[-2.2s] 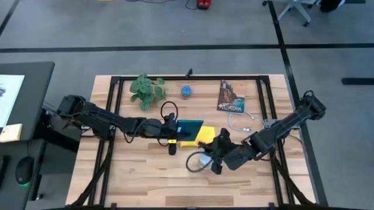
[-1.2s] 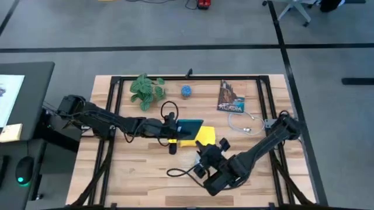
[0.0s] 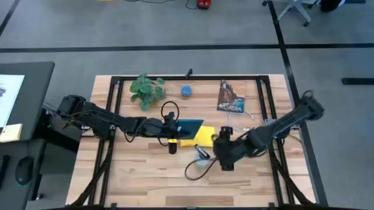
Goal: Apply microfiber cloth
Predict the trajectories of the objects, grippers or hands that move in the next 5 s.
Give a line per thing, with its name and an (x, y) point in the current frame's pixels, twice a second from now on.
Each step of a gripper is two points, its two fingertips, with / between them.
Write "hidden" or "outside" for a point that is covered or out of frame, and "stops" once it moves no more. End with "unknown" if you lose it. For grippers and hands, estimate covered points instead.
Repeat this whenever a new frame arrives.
clear spray bottle: (202, 158) (202, 158) (202, 158) (202, 158) (201, 158) (201, 158) (200, 157) (200, 157) (203, 157) (206, 157) (214, 161)
right gripper: (213, 138)/(209, 156) (206, 143)/(206, 158) (200, 142)/(203, 159) (194, 145)/(200, 163) (191, 146)/(195, 163) (188, 146)/(191, 163) (187, 146)/(189, 163) (188, 147)/(189, 162) (194, 147)/(193, 158) (201, 146)/(198, 153) (205, 152)/(202, 157)

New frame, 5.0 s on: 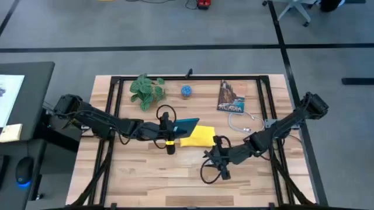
teal tablet case: (183, 128) (183, 128) (183, 128) (183, 128) (184, 128) (186, 128) (187, 128) (191, 130) (192, 130) (192, 130) (185, 125)
clear spray bottle: (214, 161) (214, 159) (224, 155) (233, 150) (236, 147) (238, 144) (239, 141) stops
left gripper: (187, 131)/(186, 129) (187, 132)/(186, 130) (187, 132)/(186, 130) (187, 132)/(186, 130) (188, 132)/(188, 129) (190, 131)/(189, 129) (191, 131)/(191, 129) (196, 132)/(195, 130) (196, 133)/(196, 131) (196, 134)/(195, 131) (188, 128)/(188, 126)
right gripper: (205, 152)/(202, 157) (207, 147)/(202, 156) (217, 144)/(214, 153) (227, 141)/(226, 150) (231, 138)/(231, 147) (233, 134)/(234, 144) (235, 130)/(238, 141) (235, 130)/(240, 142) (248, 122)/(241, 135) (251, 118)/(243, 134) (218, 128)/(214, 141)

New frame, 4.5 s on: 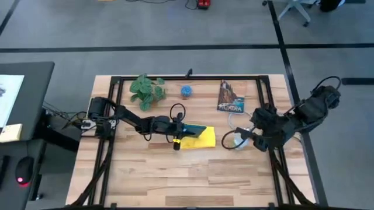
teal tablet case: (192, 130) (185, 125) (179, 120) (171, 118) (166, 118) (169, 119) stops
yellow microfiber cloth: (198, 137) (196, 137) (195, 136) (195, 136) (192, 134) (176, 120) (168, 117) (174, 117) (184, 103) (178, 109) (175, 113)
left gripper: (196, 134)/(195, 131) (188, 128)/(188, 126) (181, 123)/(180, 122) (174, 123)/(174, 122) (169, 122)/(169, 123) (172, 123)/(171, 124) stops
right gripper: (251, 118)/(243, 134) (218, 128)/(214, 141) (191, 135)/(192, 145) (191, 136)/(191, 142) (189, 133)/(189, 137) (176, 120)/(176, 123) (166, 117)/(166, 120) (172, 118)/(171, 120) (184, 104)/(183, 107) (175, 112)/(175, 114) (172, 115)/(172, 118)

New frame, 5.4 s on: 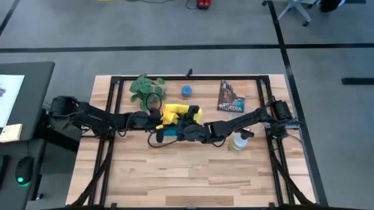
yellow microfiber cloth: (180, 114) (196, 112) (195, 113) (193, 115) (188, 111) (179, 110) (176, 119) (183, 130) (188, 138) stops
right gripper: (177, 116)/(176, 118) (192, 115)/(191, 117) (190, 114)/(188, 116) (187, 114)/(186, 116) (187, 111)/(185, 114) (183, 111)/(182, 113) (178, 116)/(177, 120) (181, 124)/(181, 130) (183, 123)/(183, 131) (181, 110)/(180, 121) (180, 115)/(181, 125)

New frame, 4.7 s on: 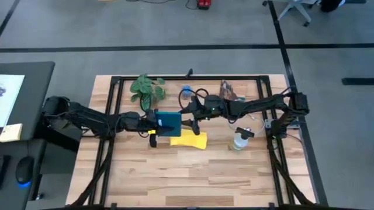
teal tablet case: (169, 124) (169, 120) (169, 121) (170, 124) (171, 125) (170, 123) (168, 119) (166, 115) (165, 113) stops
yellow microfiber cloth: (188, 139) (188, 139) (188, 139) (188, 139) (188, 139) (188, 139) (188, 138) (186, 133) (177, 114) (173, 118) (182, 113)
left gripper: (174, 128)/(174, 130) (174, 125)/(174, 126) (174, 126)/(173, 127) (174, 127)/(173, 128) (172, 125)/(171, 124) (170, 122)/(169, 120) (169, 118)/(167, 116) (167, 113)/(165, 112) (164, 110)/(163, 108) stops
right gripper: (179, 112)/(179, 122) (181, 117)/(182, 127) (175, 115)/(175, 124) (174, 121)/(174, 124) (174, 122)/(174, 125) (176, 125)/(176, 127) (182, 131)/(182, 134) (185, 132)/(184, 135) (177, 115)/(177, 118) (170, 119)/(169, 122) (178, 114)/(176, 116)

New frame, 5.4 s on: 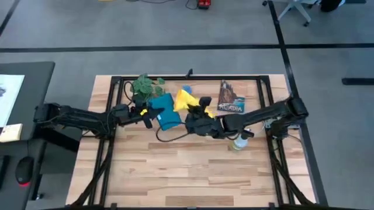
teal tablet case: (165, 112) (164, 112) (164, 113) (164, 115) (164, 117) (165, 119) (165, 119) (164, 119) (164, 116) stops
yellow microfiber cloth: (191, 104) (178, 117) (170, 121) (166, 111) (162, 107) (158, 107) (167, 92) (168, 106) (174, 125) (187, 124) (190, 132)
right gripper: (189, 106)/(187, 108) (176, 117)/(174, 120) (166, 121)/(165, 123) (162, 113)/(162, 116) (158, 108)/(158, 111) (154, 105)/(154, 108) (167, 92)/(165, 95) (169, 103)/(168, 106) (172, 121)/(172, 124) (184, 123)/(183, 125) (185, 131)/(186, 134)

